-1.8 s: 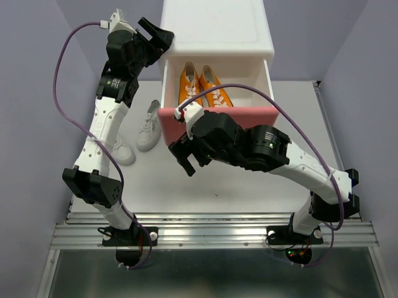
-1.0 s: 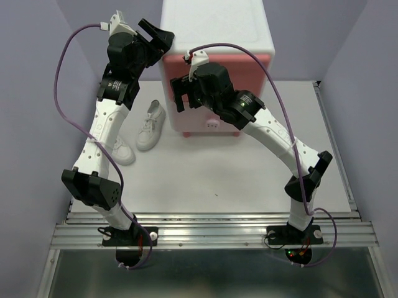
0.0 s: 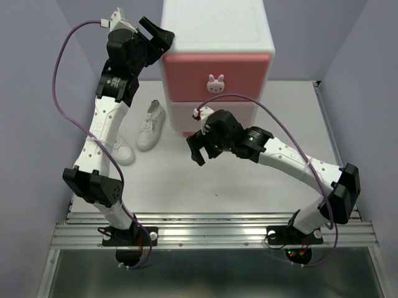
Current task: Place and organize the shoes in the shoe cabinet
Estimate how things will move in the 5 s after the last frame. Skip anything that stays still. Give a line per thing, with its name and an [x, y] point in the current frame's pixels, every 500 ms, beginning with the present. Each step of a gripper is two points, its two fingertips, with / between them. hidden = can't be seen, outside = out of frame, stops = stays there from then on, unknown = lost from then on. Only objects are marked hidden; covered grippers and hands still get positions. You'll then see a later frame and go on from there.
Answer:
light pink drawer: [213, 117] [213, 117] [213, 117] [212, 115] [212, 116] [208, 132] [203, 144] stops
robot's left gripper: [157, 49]/[172, 36] [157, 49]/[171, 36] [157, 49]/[170, 36] [155, 49]/[168, 35] [156, 49]/[169, 35] [155, 50]/[168, 36] [154, 52]/[165, 37] [151, 50]/[166, 33] [115, 72]/[132, 56] [128, 102]/[143, 92] [144, 113]/[154, 107]
robot's right gripper: [192, 156]/[210, 143] [194, 129]/[217, 127] [206, 130]/[228, 128] [205, 126]/[225, 123] [207, 126]/[220, 123] [206, 161]/[209, 159] [213, 194]/[213, 194] [207, 185]/[231, 180] [244, 122]/[267, 133] [258, 114]/[278, 126] [261, 119]/[283, 131]

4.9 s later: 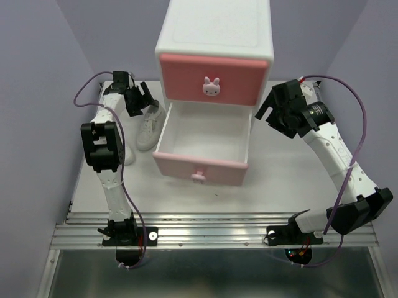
dark pink drawer: [213, 79] [213, 79] [213, 79] [213, 79] [213, 79] [213, 79] [213, 79] [213, 79] [215, 78] [219, 77] [221, 77]
light pink drawer: [203, 144] [203, 144] [203, 144] [203, 144] [203, 144] [203, 144] [203, 144] [203, 144] [206, 143] [211, 142] [213, 142]
white sneaker: [150, 126] [150, 126] [138, 107] [147, 116] [172, 122] [201, 128] [210, 130] [210, 135] [207, 137] [208, 136] [211, 136]
robot's left gripper: [143, 112]/[156, 104] [148, 111]/[148, 111] [125, 93]/[125, 93] [119, 97]/[119, 97] [154, 106]/[154, 106] [180, 114]/[180, 114] [191, 115]/[191, 115] [194, 126]/[194, 126] [199, 120]/[199, 120] [202, 123]/[202, 123] [203, 125]/[203, 125]
robot's right gripper: [261, 117]/[282, 129] [262, 121]/[284, 134] [265, 119]/[286, 133] [268, 117]/[289, 131] [267, 118]/[289, 131] [269, 120]/[291, 132] [269, 120]/[292, 132] [270, 123]/[293, 134] [270, 124]/[292, 136] [271, 129]/[293, 141] [272, 131]/[295, 143]

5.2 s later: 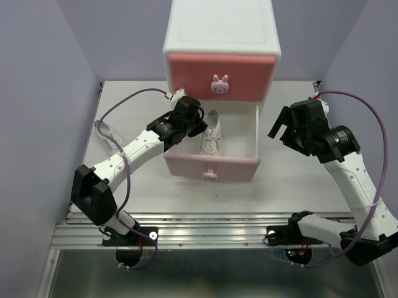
white sneaker: [212, 137] [216, 136] [223, 137] stops
white sneaker: [115, 143] [115, 143] [115, 143] [115, 143] [115, 143] [115, 143] [115, 143] [115, 143] [121, 137] [141, 107] [159, 104]
robot's left gripper: [206, 125]/[206, 125] [209, 124]/[209, 124] [217, 125]/[217, 125] [213, 124]/[228, 116] [174, 117]/[191, 105] [110, 116]/[123, 100] [99, 130]/[110, 115] [109, 133]/[110, 132] [110, 125]/[110, 125] [123, 88]/[123, 88] [143, 91]/[143, 91]
robot's right gripper: [272, 132]/[295, 144] [272, 134]/[295, 145] [272, 136]/[295, 147] [273, 136]/[296, 147] [272, 135]/[295, 147] [265, 129]/[287, 139] [263, 125]/[285, 135] [262, 123]/[285, 134] stops

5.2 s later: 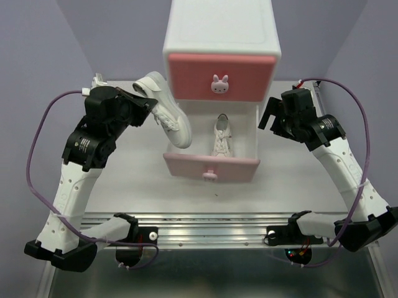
white sneaker: [165, 109] [185, 118] [195, 129] [196, 131] [196, 131] [195, 134] [199, 134] stops
robot's left gripper: [155, 100]/[155, 100] [179, 102]/[179, 102] [187, 126]/[187, 126] [194, 124]/[194, 124] [192, 124]/[192, 124] [196, 127]/[196, 127] [199, 124]/[201, 124] [190, 123]/[208, 119] [174, 107]/[198, 102] [185, 126]/[208, 126] [189, 185]/[211, 191]
robot's right gripper: [262, 123]/[285, 131] [263, 127]/[287, 134] [267, 131]/[292, 138] [267, 133]/[291, 139] [267, 134]/[291, 141] [268, 136]/[292, 143] [269, 138]/[293, 145] [270, 129]/[294, 138] [268, 50]/[293, 58] [229, 24]/[252, 24] [228, 28]/[252, 27]

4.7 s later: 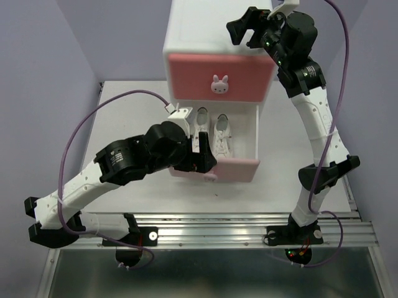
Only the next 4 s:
light pink drawer: [213, 142] [213, 142] [213, 142] [213, 141] [215, 129] [220, 116] stops
white sneaker: [222, 138] [222, 138] [222, 138] [222, 136] [222, 113] hidden hidden hidden hidden
white sneaker: [200, 134] [200, 134] [200, 134] [200, 132] [203, 110] hidden hidden hidden hidden
robot's left gripper: [192, 157]/[215, 161] [190, 188]/[212, 192] [199, 185]/[221, 186] [203, 175]/[218, 175] [204, 152]/[219, 151] [214, 120]/[227, 117] [189, 113]/[210, 105] [114, 98]/[135, 83] [112, 118]/[130, 103]
robot's right gripper: [227, 26]/[250, 26] [228, 29]/[252, 27] [232, 32]/[256, 28] [232, 32]/[256, 28] [237, 34]/[261, 32] [242, 32]/[267, 32] [243, 24]/[267, 27] [281, 20]/[299, 37] [293, 83]/[312, 99]

